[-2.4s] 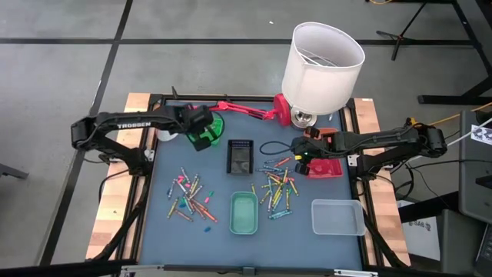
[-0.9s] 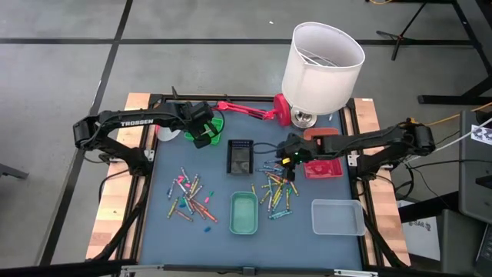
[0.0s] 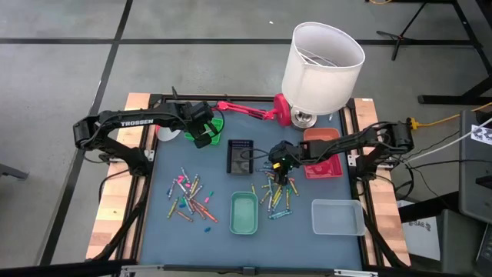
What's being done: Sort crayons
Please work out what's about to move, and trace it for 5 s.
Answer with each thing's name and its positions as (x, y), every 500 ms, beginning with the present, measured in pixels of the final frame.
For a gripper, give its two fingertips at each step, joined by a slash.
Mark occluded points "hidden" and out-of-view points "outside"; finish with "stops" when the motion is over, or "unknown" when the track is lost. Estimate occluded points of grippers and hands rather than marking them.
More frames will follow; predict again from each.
robot's left gripper: (200, 124)/(202, 128) (200, 124)/(202, 128) (200, 124)/(202, 128) (200, 124)/(202, 128) (200, 124)/(202, 128) (200, 124)/(203, 128) (201, 124)/(203, 128) (204, 126)/(206, 130) (212, 147)/(213, 151) (197, 165)/(200, 169) (191, 175)/(195, 177)
robot's right gripper: (271, 169)/(272, 164) (271, 169)/(272, 164) (272, 169)/(273, 165) (272, 168)/(272, 167) (269, 166)/(269, 165) (284, 157)/(284, 157) (310, 148)/(310, 147) (320, 139)/(320, 139) (322, 138)/(322, 137) stops

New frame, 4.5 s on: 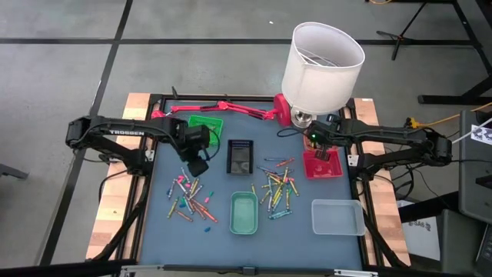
robot's left gripper: (197, 165)/(200, 169) (191, 175)/(195, 177) (197, 185)/(199, 189) (198, 194)/(197, 199) (200, 198)/(198, 202) (201, 199)/(200, 204) stops

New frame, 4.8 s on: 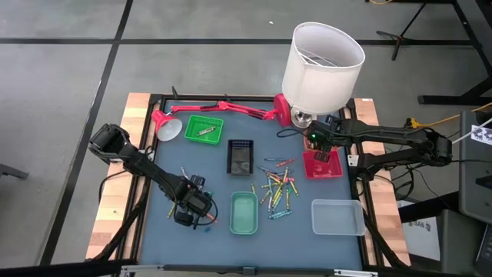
robot's left gripper: (199, 201)/(198, 204) (198, 202)/(198, 202) (203, 201)/(203, 201) (224, 193)/(224, 193) (236, 163)/(236, 164) (236, 155)/(237, 155) (236, 153)/(239, 156) (247, 150)/(250, 153) (252, 146)/(254, 151) (253, 161)/(254, 166) (252, 176)/(253, 181)
robot's right gripper: (319, 142)/(322, 136) (319, 142)/(322, 136) (315, 141)/(318, 134) (312, 146)/(314, 139) (309, 145)/(311, 138) (309, 145)/(311, 138) (302, 146)/(304, 139) (290, 147)/(291, 141) (284, 145)/(285, 139) (283, 188)/(282, 181) (291, 214)/(289, 207)

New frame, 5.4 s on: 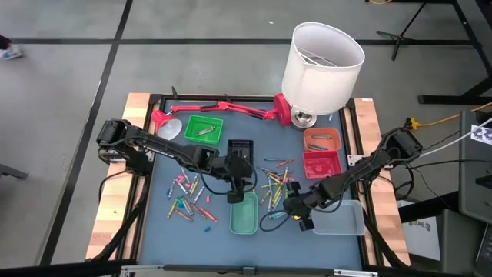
light blue crayon: (282, 215) (282, 215) (282, 215) (282, 215) (282, 215) (282, 215) (282, 215) (282, 215) (282, 216) (281, 219) (281, 234)
robot's right gripper: (289, 215)/(287, 208) (287, 218)/(285, 210) (287, 219)/(285, 212) (288, 220)/(286, 213) (291, 219)/(289, 212) (293, 216)/(291, 209) (292, 214)/(290, 208) (291, 212)/(290, 209) (291, 211)/(291, 211) (290, 213)/(290, 213) (295, 219)/(295, 219)

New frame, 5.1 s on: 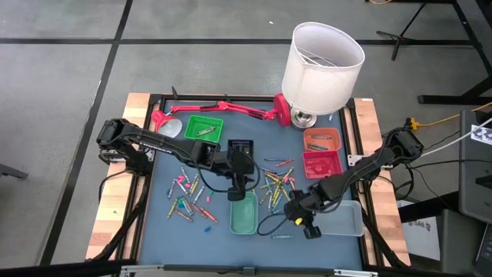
robot's left gripper: (253, 174)/(253, 180) (253, 179)/(253, 185) (253, 183)/(253, 189) (253, 182)/(253, 188) (253, 182)/(253, 188) (253, 182)/(253, 188) (252, 182)/(252, 188) (233, 173)/(233, 180) (208, 164)/(208, 170) (204, 168)/(205, 174) (198, 172)/(200, 177)
robot's right gripper: (296, 226)/(296, 226) (296, 258)/(296, 258) (287, 253)/(285, 249) (282, 240)/(279, 233) (283, 233)/(281, 226) (285, 235)/(283, 228) (284, 233)/(283, 228) (283, 232)/(283, 231) (283, 228)/(283, 227) (288, 211)/(288, 210) (306, 172)/(306, 171)

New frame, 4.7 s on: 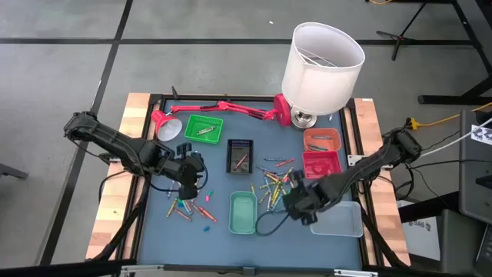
robot's left gripper: (202, 170)/(202, 176) (200, 174)/(201, 178) (203, 175)/(205, 180) (202, 180)/(205, 184) (199, 189)/(202, 194) (199, 187)/(202, 191) (199, 187)/(201, 191) (202, 188)/(202, 188) (209, 183)/(209, 184) (214, 152)/(214, 152) (210, 130)/(210, 130)
robot's right gripper: (292, 197)/(292, 196) (314, 160)/(314, 159) (326, 141)/(326, 140) (326, 136)/(327, 134) (326, 137)/(327, 133) (324, 137)/(326, 132) (324, 137)/(326, 132) (323, 136)/(325, 132) (322, 136)/(324, 131) (319, 138)/(321, 133) (317, 142)/(319, 137)

